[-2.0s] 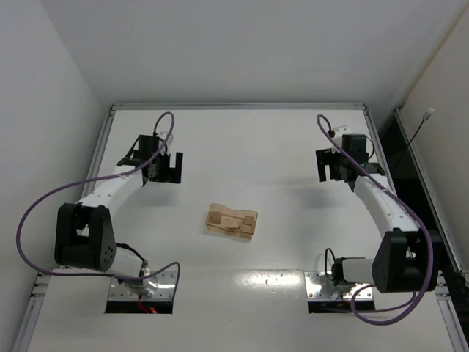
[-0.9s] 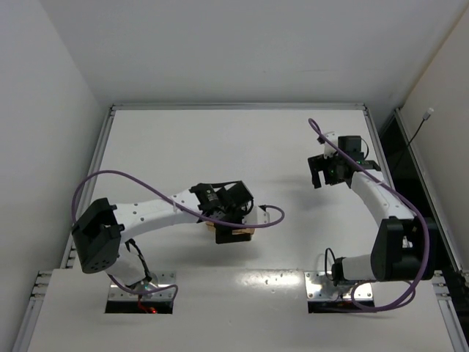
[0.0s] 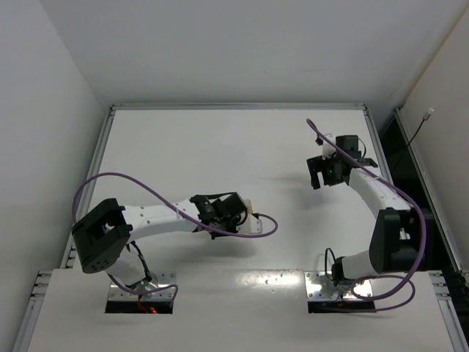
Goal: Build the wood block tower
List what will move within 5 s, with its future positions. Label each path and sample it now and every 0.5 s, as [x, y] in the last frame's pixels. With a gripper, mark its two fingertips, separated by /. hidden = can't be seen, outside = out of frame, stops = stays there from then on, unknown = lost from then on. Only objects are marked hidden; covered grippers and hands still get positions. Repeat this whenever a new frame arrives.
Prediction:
translucent amber plastic box: [230, 216] [236, 205] [240, 184] [237, 170] [233, 169] [239, 181] [239, 178] [243, 184] [262, 178] [248, 120] [210, 143]
small wooden cube: hidden [241, 205] [241, 187] [236, 175] [239, 164] hidden hidden hidden hidden [204, 151] [204, 151]
small wooden cube: hidden [250, 196] [253, 176] [247, 160] [243, 156] [249, 170] [245, 165] [240, 173] [237, 177] stops
small wooden cube: hidden [254, 202] [249, 182] [243, 167] [237, 171] [241, 183] [240, 177] hidden [224, 180] stops
small wooden cube: hidden hidden [228, 192] [218, 178] [213, 177] hidden hidden hidden [213, 175] stops
small wooden cube: hidden hidden [232, 198] [230, 188] [228, 186] [232, 196] [229, 187] [228, 189] [219, 192] stops
robot's left gripper: [222, 230]/[222, 230] [231, 220]/[231, 220] [238, 189]/[238, 189] [231, 174]/[231, 174] [227, 169]/[227, 169] [233, 180]/[233, 180] [233, 182]/[233, 182] [238, 183]/[238, 183] [252, 182]/[252, 182] [251, 124]/[251, 124] [213, 144]/[213, 144]

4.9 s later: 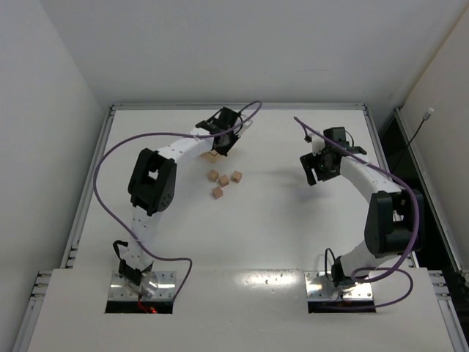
translucent amber plastic box: [218, 147] [186, 134] [199, 140] [226, 169] [238, 192] [242, 203] [236, 188] [226, 170] [199, 155] [153, 137] [142, 139]
small wooden cube: [204, 151] [204, 151] [208, 153] [228, 178] [242, 206] [246, 219] stops
small wooden cube: [237, 177] [237, 177] [237, 177] [241, 184] [252, 205] [257, 218] stops
small wooden cube: [224, 180] [224, 180] [224, 180] [228, 191] [234, 209] [236, 220] stops
small wooden cube: [213, 175] [213, 175] [213, 175] [218, 186] [223, 208] [226, 220] stops
small wooden cube: [218, 192] [218, 192] [218, 192] [219, 197] [225, 217] [226, 229] stops
robot's left gripper: [223, 150]/[223, 150] [186, 131]/[186, 131] [201, 150]/[201, 150] [222, 170]/[222, 170] [234, 210]/[234, 210] [234, 216]/[234, 216] [234, 204]/[234, 204] [233, 170]/[233, 170] [208, 155]/[208, 155] [162, 139]/[162, 139] [146, 143]/[147, 143]

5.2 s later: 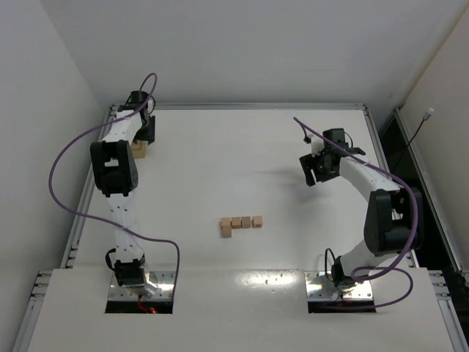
small wooden cube: [246, 221] [246, 221] [246, 221] [246, 221] hidden hidden hidden hidden hidden hidden [236, 183]
robot's left gripper: [140, 143]/[149, 143] [137, 136]/[160, 137] [191, 124]/[212, 140] [211, 190]/[223, 211] [235, 209]/[242, 229] [243, 211]/[248, 230] [248, 211]/[252, 230] [245, 215]/[247, 226] [251, 199]/[254, 203] [249, 176]/[254, 177] [234, 183]/[240, 183]
robot's right gripper: [307, 183]/[321, 177] [304, 185]/[323, 178] [309, 182]/[332, 173] [326, 182]/[352, 174] [323, 195]/[346, 184] [324, 194]/[347, 184] [324, 192]/[347, 184] [323, 193]/[346, 185] [322, 194]/[345, 186] [320, 195]/[341, 189] [318, 195]/[340, 189]

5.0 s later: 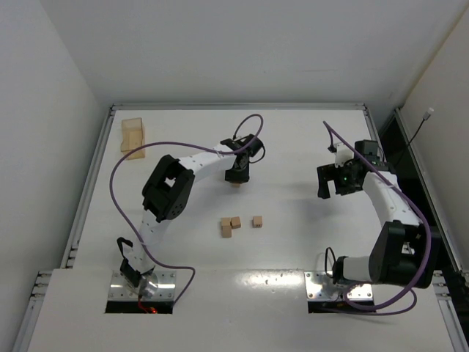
small wooden cube: [257, 221] [257, 221] [257, 221] [257, 221] [257, 221] hidden hidden hidden hidden hidden [230, 169]
robot's left gripper: [234, 182]/[240, 183] [237, 184]/[242, 184] [234, 185]/[250, 185] [234, 177]/[255, 181] [253, 178]/[266, 196] [258, 219]/[262, 237] [256, 219]/[259, 236] [255, 221]/[257, 231] [260, 211]/[262, 217] [252, 181]/[258, 184] [229, 171]/[235, 172]

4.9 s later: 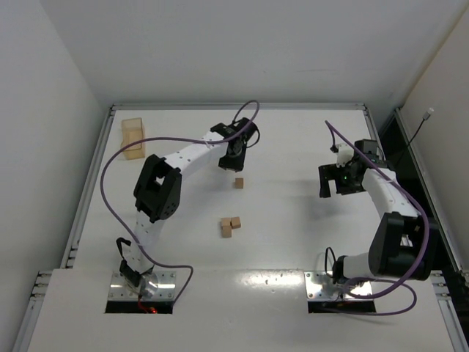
small wooden cube: [230, 167] [231, 179] [239, 182] [240, 179] [240, 179] [240, 179] [240, 179] [240, 179] [240, 179] [240, 179] hidden
robot's left gripper: [230, 171]/[236, 172] [230, 183]/[236, 183] [238, 186]/[243, 186] [239, 180]/[245, 180] [238, 181]/[244, 181] [237, 184]/[243, 184] [232, 185]/[251, 187] [236, 170]/[258, 174] [170, 111]/[196, 106] [160, 150]/[182, 144] [163, 153]/[184, 147]
robot's right gripper: [320, 195]/[343, 191] [320, 196]/[342, 192] [319, 196]/[342, 192] [319, 196]/[342, 192] [319, 196]/[342, 192] [319, 196]/[342, 192] [319, 196]/[342, 192] [319, 196]/[342, 192] [287, 201]/[295, 181] [247, 233]/[241, 219] [231, 222]/[230, 209]

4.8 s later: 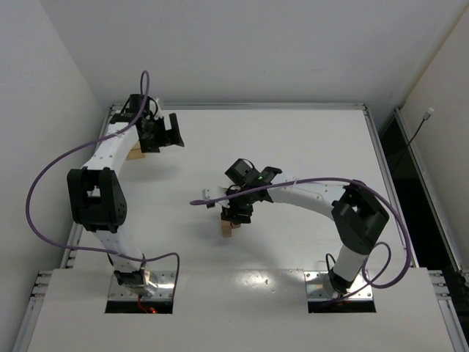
small wooden cube: [236, 222] hidden hidden hidden hidden [245, 194] [246, 169] [244, 162] [241, 170] [239, 174] [241, 176]
robot's left gripper: [162, 151]/[183, 145] [160, 153]/[180, 146] [162, 156]/[182, 149] [161, 156]/[181, 149] [161, 156]/[181, 149] [157, 160]/[178, 153] stops
robot's right gripper: [234, 223]/[232, 212] [233, 226]/[231, 213] [235, 231]/[233, 218] [235, 231]/[233, 219] [233, 225]/[232, 220] [235, 208]/[236, 204] [243, 159]/[247, 155] [239, 158]/[245, 156] [237, 168]/[242, 166] [235, 174]/[241, 173] [237, 174]/[242, 173]

